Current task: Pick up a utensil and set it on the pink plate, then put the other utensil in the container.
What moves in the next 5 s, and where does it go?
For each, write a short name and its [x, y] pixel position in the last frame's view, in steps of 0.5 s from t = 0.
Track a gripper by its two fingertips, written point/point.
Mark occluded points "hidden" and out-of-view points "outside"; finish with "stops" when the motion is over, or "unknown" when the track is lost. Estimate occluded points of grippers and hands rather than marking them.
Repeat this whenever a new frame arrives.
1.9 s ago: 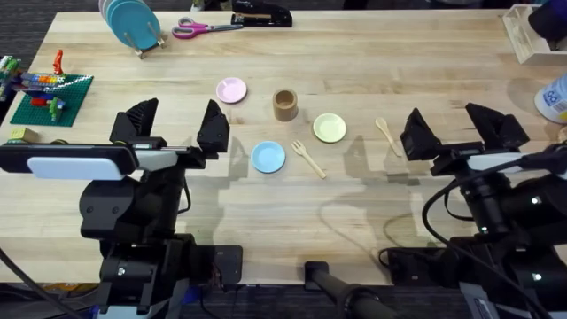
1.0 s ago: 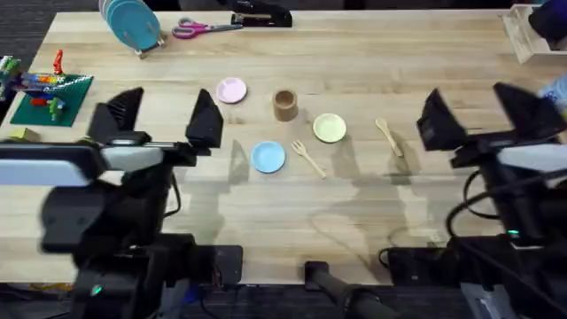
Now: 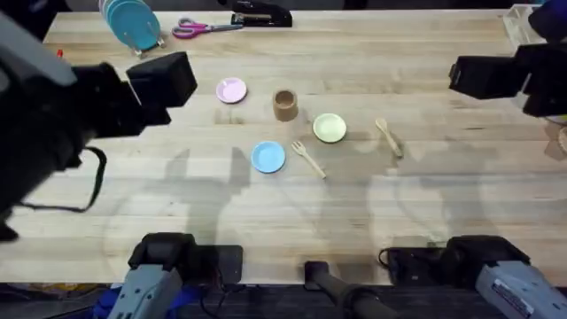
left gripper: [108, 63]/[185, 52] [169, 63]/[207, 71] [214, 62]/[229, 84] [240, 70]/[249, 99] [277, 99]/[263, 127] [313, 127]/[277, 154] [334, 146]/[286, 171] [332, 149]/[287, 172] [326, 151]/[293, 170] [319, 154]/[299, 165] [313, 156]/[305, 161]
right gripper: [451, 74]/[478, 59] [437, 86]/[450, 69] [429, 92]/[433, 75] stops

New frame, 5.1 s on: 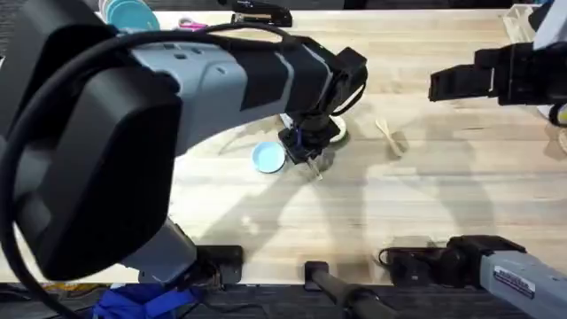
wooden fork: [310, 159] [301, 142] [245, 111] [205, 73] [221, 75] [222, 87] stops
left gripper: [312, 157]/[307, 160] [303, 136]/[296, 139] [250, 107]/[242, 108] [210, 69]/[202, 69] [225, 73]/[218, 73] [227, 86]/[220, 85] [229, 89]/[222, 88] [238, 89]/[214, 89] [245, 87]/[206, 88] [233, 51]/[183, 56] [227, 85]/[238, 106]

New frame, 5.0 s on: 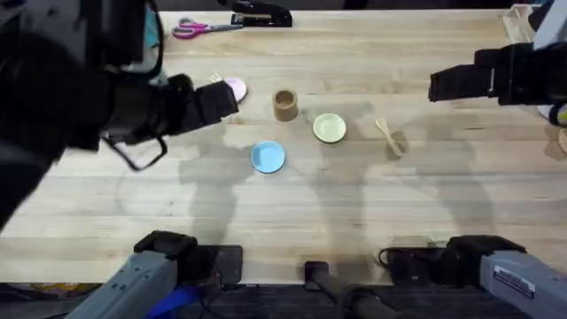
left gripper: [227, 85]/[238, 106] [225, 103]/[236, 122] [239, 115]/[247, 131] [252, 115]/[260, 128] [266, 116]/[273, 124] [270, 118]/[276, 127] stops
right gripper: [429, 94]/[433, 77] [414, 102]/[422, 85] [396, 112]/[408, 95] [392, 114]/[406, 97] [389, 115]/[404, 99] [388, 115]/[404, 99] [387, 116]/[404, 100] [381, 121]/[403, 106] [367, 129]/[398, 116] [364, 142]/[398, 127] [371, 139]/[394, 129]

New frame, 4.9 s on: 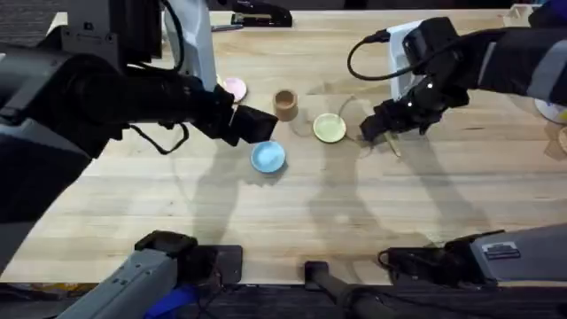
wooden spoon: [388, 136] [386, 136] [385, 136] [381, 92] [357, 38] [331, 17] [305, 7] [297, 12] [294, 26] [290, 42] [286, 61]
right gripper: [369, 140]/[395, 128] [383, 134]/[389, 132] [382, 134]/[388, 132] [377, 88]/[383, 86] [354, 33]/[360, 31] [328, 13]/[333, 10] [302, 4]/[307, 1] [295, 11]/[299, 7] [292, 26]/[295, 22] [288, 43]/[291, 38] [284, 60]/[287, 56]

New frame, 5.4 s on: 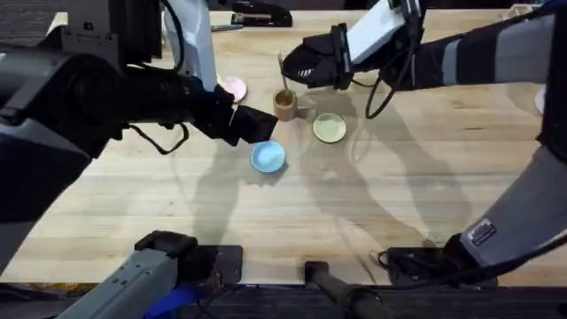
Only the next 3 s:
wooden spoon: [283, 75] [283, 87] [283, 96] [280, 103] stops
right gripper: [282, 74]/[283, 69] [281, 85]/[283, 81] [282, 94]/[283, 89] [284, 111]/[279, 78] [283, 107]/[278, 64] [289, 94]/[292, 55] [298, 80]/[311, 48]

